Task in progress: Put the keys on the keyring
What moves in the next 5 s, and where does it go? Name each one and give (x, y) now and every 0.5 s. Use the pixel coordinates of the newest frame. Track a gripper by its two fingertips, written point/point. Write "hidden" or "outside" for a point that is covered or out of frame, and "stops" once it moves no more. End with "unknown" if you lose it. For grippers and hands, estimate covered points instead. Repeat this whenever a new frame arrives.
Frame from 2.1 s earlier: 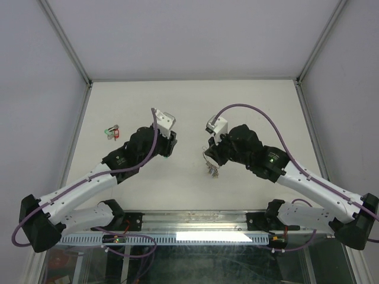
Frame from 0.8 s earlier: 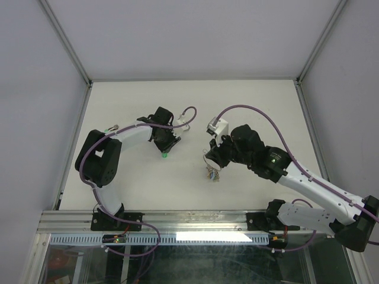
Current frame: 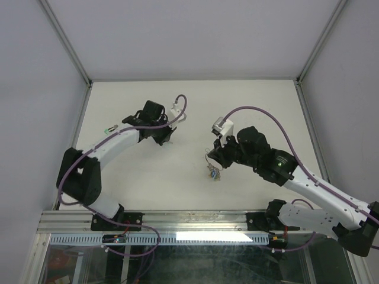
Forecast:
key with green tag: (168, 142) (170, 136) (174, 136) (177, 140) (175, 142) (172, 143) (172, 142) (173, 141) (172, 140) hidden (179, 215)
large metal keyring with keys: (213, 164) (208, 159) (196, 153) (187, 150) (185, 152) (183, 155) (182, 156) (181, 156) (179, 156) (177, 161) (185, 162)
robot's left gripper: (169, 140)/(169, 140) (171, 128)/(171, 129) (174, 125)/(175, 126) (178, 131)/(178, 132) (178, 134)/(179, 135) (178, 133)/(178, 134) (177, 132)/(177, 133) (177, 132)/(177, 133) (175, 131)/(175, 132) (172, 124)/(172, 125) (171, 119)/(171, 120)
robot's right gripper: (209, 154)/(209, 154) (205, 147)/(205, 147) (193, 139)/(193, 139) (183, 136)/(183, 136) (178, 139)/(178, 139) (177, 140)/(178, 140) (176, 141)/(176, 141) (175, 142)/(175, 142) (174, 142)/(174, 142) (171, 147)/(171, 147) (176, 150)/(176, 150)

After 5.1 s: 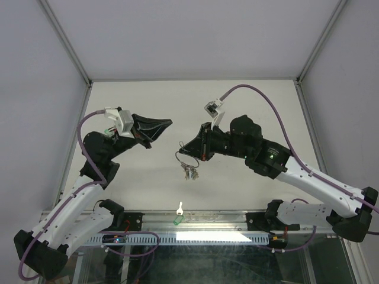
key with green tag: (179, 215) (179, 215) (179, 215) (179, 215) (179, 215) hidden hidden (184, 176) (180, 185) (177, 189) (176, 189)
large metal keyring with keys: (188, 162) (210, 155) (227, 150) (227, 152) (225, 153) (224, 154) (226, 154) (227, 153) stops
robot's left gripper: (171, 119)/(172, 120) (173, 147)/(178, 152) (180, 203)/(191, 212) (177, 210)/(188, 215) (177, 212)/(186, 217) (182, 214)/(183, 215) (182, 195)/(183, 195) (180, 176)/(180, 176) (178, 172)/(188, 181) (178, 180)/(185, 187) (181, 168)/(184, 181)
robot's right gripper: (181, 149)/(181, 149) (208, 140)/(208, 140) (226, 136)/(226, 136) (226, 138)/(226, 138) (224, 139)/(224, 139) (223, 139)/(223, 139) (224, 140)/(224, 140) (226, 139)/(226, 139) stops

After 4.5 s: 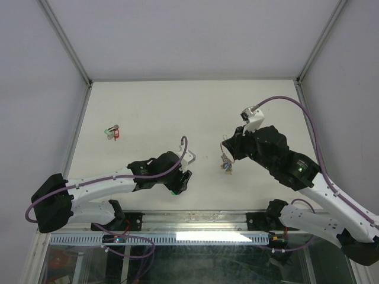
key with green tag: (176, 189) (176, 189) hidden hidden (176, 189) (176, 189) (176, 189) (176, 190) (178, 191) hidden (190, 157)
large metal keyring with keys: (227, 154) (229, 154) (229, 156) (231, 157) (232, 158) (232, 158) (232, 159) (233, 159) (234, 159) (230, 161) (219, 166)
robot's left gripper: (178, 181)/(186, 188) (179, 169)/(181, 183) (180, 178)/(178, 188) (180, 180)/(178, 188) (180, 184)/(178, 190) (182, 184)/(180, 189) (181, 186)/(179, 190) (182, 186)/(180, 189) (181, 185)/(181, 186) (185, 157)/(186, 157) (190, 152)/(191, 153)
robot's right gripper: (225, 141)/(225, 141) (227, 141)/(227, 141) (228, 143)/(228, 143) (230, 144)/(230, 144) (230, 144)/(231, 144) (231, 145)/(231, 145) (231, 145)/(231, 145) (231, 145)/(232, 145) (233, 145)/(233, 145) (230, 147)/(230, 147) (212, 155)/(212, 155)

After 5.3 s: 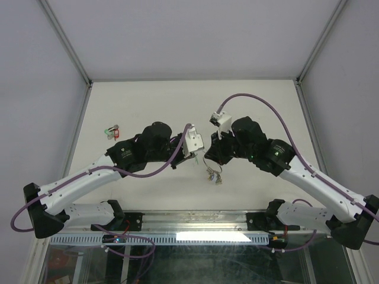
key with green tag: (196, 159) (198, 161) (198, 161) (198, 160) (197, 159) (197, 158) (196, 157) (195, 156) (194, 154) (192, 175) (189, 200)
large metal keyring with keys: (213, 168) (208, 170) (208, 170) (208, 170) (207, 170) (207, 170) (206, 169) (205, 168) (204, 167) (208, 167) (214, 167)
robot's left gripper: (195, 156)/(195, 157) (197, 158)/(198, 159) (197, 158)/(197, 158) (197, 156)/(197, 157) (196, 155)/(197, 156) (196, 155)/(196, 156) (195, 153)/(195, 154) (194, 151)/(194, 152) (194, 148)/(194, 149) (194, 146)/(195, 147) (189, 146)/(193, 151)
robot's right gripper: (206, 155)/(206, 155) (201, 158)/(202, 158) (201, 158)/(201, 158) (201, 158)/(201, 158) (200, 158)/(200, 158) (200, 158)/(200, 158) (199, 157)/(199, 157) (197, 156)/(198, 156) (197, 155)/(197, 155) (197, 157)/(197, 157) (208, 153)/(208, 153)

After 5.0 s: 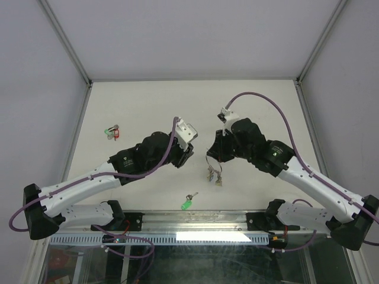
key with green tag: (189, 202) (189, 202) hidden hidden hidden hidden (193, 188) (193, 186) (192, 184) hidden hidden
large metal keyring with keys: (214, 167) (223, 165) (223, 166) stops
robot's left gripper: (188, 147)/(193, 152) (181, 179)/(194, 187) (184, 197)/(196, 204) (185, 199)/(192, 203) (190, 200)/(190, 200) (190, 189)/(191, 190) (189, 191)/(189, 192) (189, 180)/(192, 183) (184, 178)/(192, 184) (183, 182)/(190, 189) (185, 181)/(191, 186)
robot's right gripper: (209, 152)/(209, 152) (220, 150)/(220, 150) (220, 152)/(220, 152) stops

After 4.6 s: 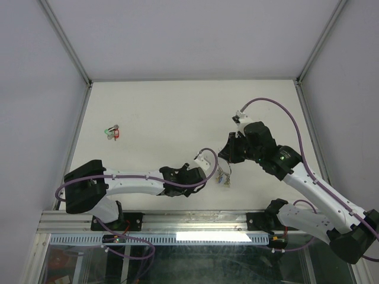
key with green tag: hidden hidden hidden hidden (193, 169) (199, 166) (199, 165) (198, 165) (198, 163) (198, 161) hidden
large metal keyring with keys: (223, 169) (224, 169) (224, 169) (222, 167) (217, 168) (211, 174) (210, 171) (209, 168) stops
robot's left gripper: (182, 181)/(189, 187) (185, 181)/(191, 186) (187, 183)/(188, 185) (189, 174)/(189, 175) (194, 168)/(195, 169) (199, 160)/(200, 161) (199, 158)/(199, 159) (199, 155)/(199, 156) (199, 153)/(199, 154) stops
robot's right gripper: (220, 154)/(220, 154) (220, 154)/(220, 154) (220, 155)/(220, 154) (219, 154)/(219, 154) (209, 158)/(209, 158) (205, 163)/(205, 163) (203, 161)/(203, 161) (202, 156)/(202, 156) stops

